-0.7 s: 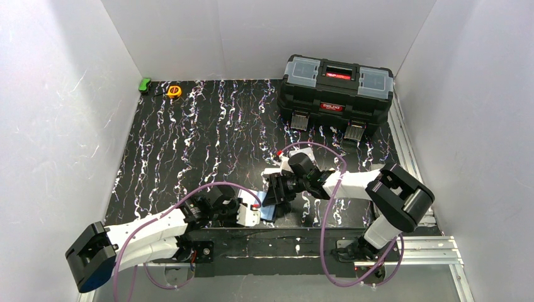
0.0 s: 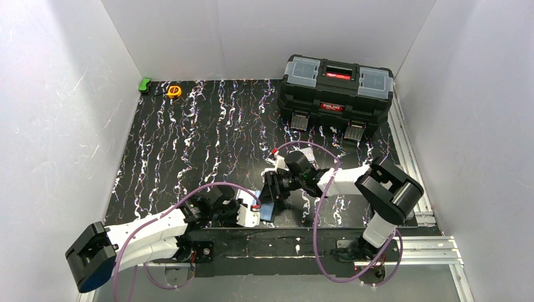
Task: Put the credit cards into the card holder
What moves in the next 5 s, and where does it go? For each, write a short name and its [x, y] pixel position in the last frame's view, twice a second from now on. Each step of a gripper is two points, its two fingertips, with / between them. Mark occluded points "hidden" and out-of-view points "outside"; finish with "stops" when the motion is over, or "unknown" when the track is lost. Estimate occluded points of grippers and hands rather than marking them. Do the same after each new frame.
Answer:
black card holder with light blue pockets: [257, 205] [257, 205] [257, 205] [256, 205] [256, 204] [256, 204] [256, 198] [255, 198] [256, 196] [257, 193] [260, 194]
left gripper: [255, 204]/[254, 214] [255, 205]/[253, 215] [253, 207]/[250, 216] [249, 210]/[246, 219] [255, 212]/[252, 220] [257, 217]/[254, 224] [259, 210]/[258, 218] [258, 211]/[256, 219] [259, 209]/[259, 217] [259, 206]/[259, 215] [258, 190]/[263, 199]
right gripper: [260, 199]/[265, 203] [256, 197]/[261, 200] [253, 197]/[259, 200] [252, 198]/[257, 201] [251, 199]/[257, 201] [251, 199]/[257, 201] [251, 199]/[257, 201] [251, 199]/[257, 201] [250, 198]/[256, 200] [252, 197]/[258, 200] [266, 184]/[271, 188]

